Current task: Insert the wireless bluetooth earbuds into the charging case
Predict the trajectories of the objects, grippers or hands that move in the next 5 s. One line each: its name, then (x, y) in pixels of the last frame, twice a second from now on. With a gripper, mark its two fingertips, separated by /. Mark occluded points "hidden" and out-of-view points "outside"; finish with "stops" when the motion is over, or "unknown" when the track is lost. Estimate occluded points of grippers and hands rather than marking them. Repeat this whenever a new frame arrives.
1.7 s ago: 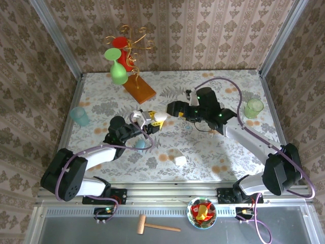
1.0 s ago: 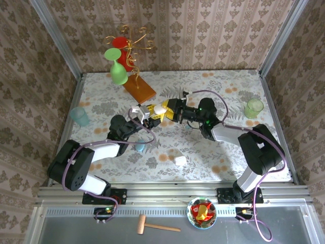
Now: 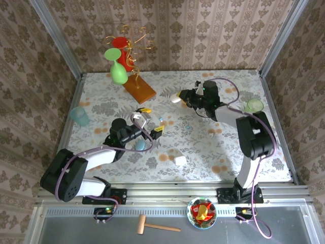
blue charging case: (140, 145) (140, 145) (140, 145) hidden hidden hidden hidden (165, 128) (168, 130) (167, 121) (165, 112)
robot's left gripper: (152, 111)/(163, 126) (148, 115)/(160, 129) (137, 119)/(153, 128) (131, 136)/(145, 141) (135, 144)/(144, 147) (137, 146)/(143, 148) (146, 135)/(151, 138) (162, 127)/(164, 132) (165, 127)/(167, 132) (164, 119)/(169, 132) (158, 104)/(167, 119)
robot's right gripper: (178, 95)/(179, 97) (176, 97)/(179, 99) (181, 93)/(192, 99) (185, 101)/(198, 104) (185, 102)/(198, 106) (185, 102)/(198, 106) (181, 104)/(191, 110) (173, 120)/(179, 127) (168, 125)/(171, 129) (169, 123)/(170, 125) (169, 109)/(169, 112)

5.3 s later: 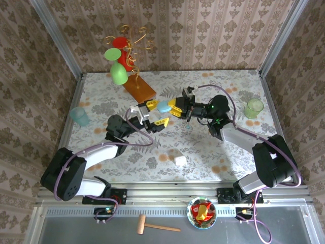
blue charging case: (164, 106) (162, 105) (162, 106) (162, 106) (162, 107) (161, 111) (163, 117) stops
robot's left gripper: (161, 103)/(168, 118) (162, 104)/(167, 116) (162, 103)/(166, 112) (163, 103)/(167, 112) (163, 105)/(166, 111) (162, 111)/(164, 118) (164, 117)/(165, 124) (164, 118)/(166, 124) (164, 118)/(166, 124) (166, 120)/(166, 127) (159, 115)/(161, 121)
robot's right gripper: (168, 105)/(168, 107) (167, 104)/(166, 107) (166, 105)/(165, 107) (166, 104)/(165, 107) (166, 102)/(165, 110) (172, 106)/(177, 106) (166, 123)/(173, 113) (166, 122)/(175, 112) (167, 116)/(177, 107) (168, 112)/(179, 104) (186, 106)/(197, 101)

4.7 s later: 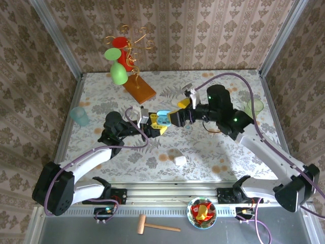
blue charging case: (164, 118) (160, 116) (157, 115) (157, 115) (157, 116) (158, 116) stops
robot's left gripper: (165, 120)/(166, 126) (158, 115)/(160, 120) (158, 116)/(160, 122) (158, 116)/(160, 122) (158, 117)/(160, 122) (158, 116)/(160, 122) (159, 117)/(161, 123) stops
robot's right gripper: (168, 114)/(178, 105) (190, 105)/(201, 106) (185, 119)/(193, 121) (181, 121)/(190, 122) (180, 128)/(188, 128) (177, 120)/(185, 120) (180, 128)/(188, 127) (181, 130)/(189, 130) (178, 126)/(185, 125) (180, 129)/(186, 129) (182, 130)/(184, 130)

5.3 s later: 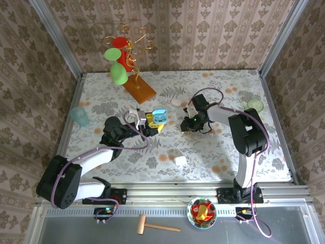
robot's right gripper: (182, 130)/(184, 130) (182, 130)/(187, 131) (181, 129)/(184, 129) (180, 129)/(183, 130) (180, 130)/(182, 130) (185, 129)/(187, 129) (195, 128)/(197, 128) (198, 127)/(200, 127) (196, 128)/(198, 128) (189, 118)/(191, 118) (176, 117)/(178, 116)

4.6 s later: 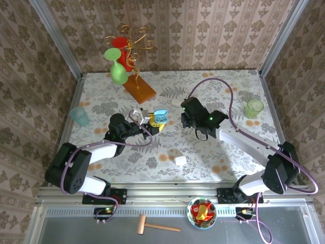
blue charging case: (161, 117) (161, 117) (161, 116) (161, 116) (161, 116) (158, 117) (154, 119) (152, 120) (151, 121) (150, 119) (147, 116)
blue earbud: hidden hidden (164, 117) (164, 117) (164, 118) (161, 119) (157, 120) (155, 122) (154, 122) (153, 120) (151, 117)
blue earbud: hidden hidden hidden hidden hidden hidden (161, 120) (161, 120) (161, 128) (163, 144) (166, 149)
robot's left gripper: (161, 118)/(163, 123) (162, 118)/(164, 123) (162, 118)/(164, 123) (162, 118)/(164, 123) (161, 117)/(163, 123) (161, 118)/(163, 123) (153, 119)/(155, 125) (151, 120)/(154, 127) (151, 120)/(154, 127) (151, 119)/(153, 125) (147, 114)/(150, 120)
robot's right gripper: (186, 117)/(189, 117) (172, 117)/(174, 116) (165, 114)/(167, 113) (165, 116)/(166, 115) (163, 118)/(168, 116) (167, 113)/(175, 110) (173, 111)/(181, 110) (161, 112)/(167, 112) (160, 117)/(165, 116) (158, 122)/(164, 121) (162, 129)/(168, 127)

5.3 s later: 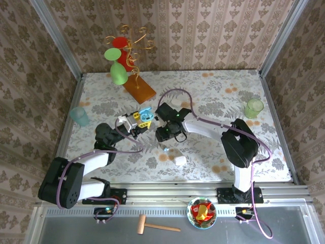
blue charging case: (146, 115) (146, 116) (147, 116) (147, 116) (150, 117) (153, 120) (153, 119) (153, 118) (152, 117) (151, 115) (149, 114)
robot's left gripper: (146, 114)/(150, 120) (146, 114)/(150, 120) (146, 114)/(150, 120) (146, 114)/(150, 120) (150, 115)/(152, 121) (154, 120)/(156, 126) (154, 120)/(156, 125) (153, 117)/(155, 123) (154, 119)/(156, 125) (152, 117)/(154, 122) (150, 115)/(153, 120)
robot's right gripper: (160, 138)/(166, 135) (160, 149)/(166, 145) (161, 151)/(166, 148) (163, 153)/(168, 151) (162, 139)/(173, 131) (156, 124)/(167, 113) (157, 125)/(167, 114) (156, 119)/(167, 109) (156, 112)/(168, 102) (163, 122)/(172, 112) (164, 143)/(171, 139)

